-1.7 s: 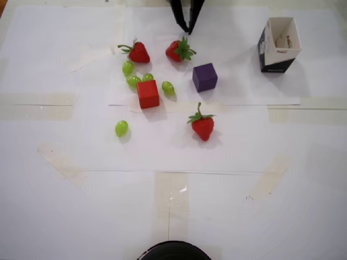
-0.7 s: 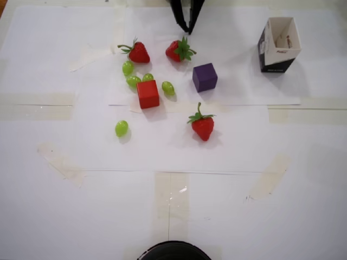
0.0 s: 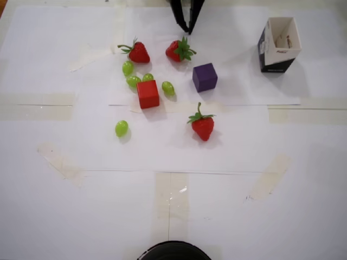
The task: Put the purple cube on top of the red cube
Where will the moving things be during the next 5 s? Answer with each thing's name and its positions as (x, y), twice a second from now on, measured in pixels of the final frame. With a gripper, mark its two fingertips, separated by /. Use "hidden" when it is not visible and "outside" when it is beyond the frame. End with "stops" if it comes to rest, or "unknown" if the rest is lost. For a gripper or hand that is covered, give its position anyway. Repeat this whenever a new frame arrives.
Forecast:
black robot gripper: (187, 31)/(190, 34) (187, 31)/(190, 34) (184, 28)/(188, 30) (179, 17)/(183, 19) (184, 14)/(187, 16) (200, 42)/(204, 44) (212, 58)/(216, 60) (208, 56)/(211, 57) (199, 62)/(214, 62) (189, 71)/(218, 67) (179, 79)/(223, 73)

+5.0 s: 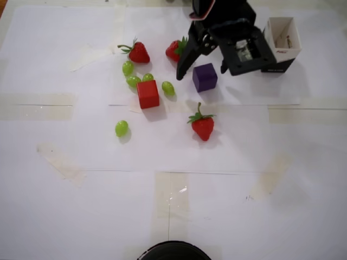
purple cube: (205, 77) (207, 77) (209, 77) (210, 76) (209, 70) (196, 63) (171, 61) (151, 70) (145, 79) (145, 81) (146, 82)
black robot gripper: (179, 79)/(223, 73) (185, 82)/(223, 76) (192, 85)/(222, 80) (198, 88)/(222, 83) (196, 79)/(221, 75) (183, 71)/(209, 67) (157, 70)/(184, 66) (136, 78)/(164, 73) (129, 85)/(158, 80) (129, 88)/(158, 82) (129, 87)/(160, 81)

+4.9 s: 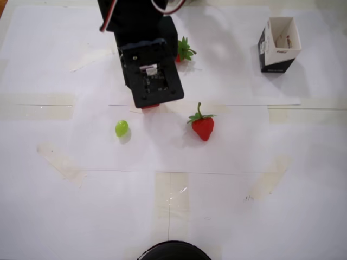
purple cube: (146, 82) (146, 82) (146, 82) (146, 82) (146, 82) (146, 82) (151, 83) (174, 85) (183, 86) (191, 87) (191, 87)
black robot gripper: (130, 88)/(159, 82) (124, 81)/(162, 78) (119, 74)/(165, 73) (129, 45)/(175, 46) (155, 21)/(181, 23) (178, 9)/(182, 13) (181, 15)/(185, 18) (190, 17)/(194, 20) (188, 13)/(192, 16) (188, 14)/(192, 16) (195, 30)/(201, 28)

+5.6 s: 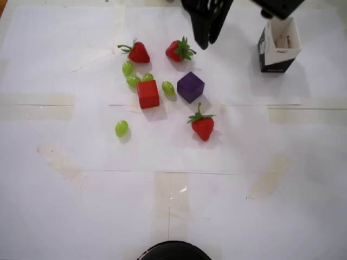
purple cube: (191, 87) (191, 87) (191, 87) (191, 87) (190, 88) (182, 87) (169, 85) (156, 83) (151, 83) stops
black robot gripper: (204, 49)/(211, 43) (194, 66)/(207, 55) (185, 84)/(203, 67) (175, 102)/(198, 79) (180, 101)/(198, 82) (173, 100)/(191, 82) (160, 98)/(179, 80) (146, 97)/(166, 78) (146, 99)/(166, 81) (154, 105)/(175, 86) (157, 110)/(181, 90)

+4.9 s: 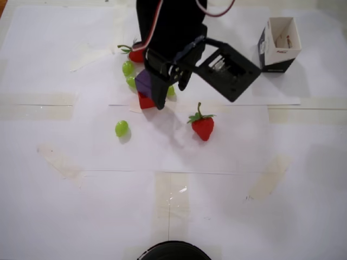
black robot gripper: (160, 109)/(182, 90) (147, 114)/(178, 89) (122, 104)/(165, 80) (122, 100)/(163, 78) (136, 92)/(163, 78) (133, 90)/(158, 77) (131, 89)/(156, 77) (119, 83)/(160, 70) (140, 14)/(192, 8) (172, 13)/(189, 13) (180, 27)/(184, 29)

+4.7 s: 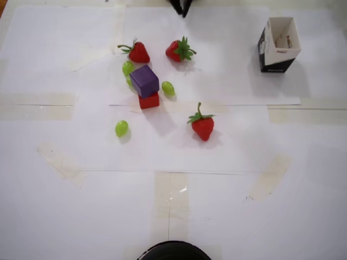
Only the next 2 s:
black robot gripper: (179, 14)/(184, 17) (181, 36)/(184, 38) (182, 34)/(185, 37) (183, 33)/(186, 35) (183, 32)/(187, 35)

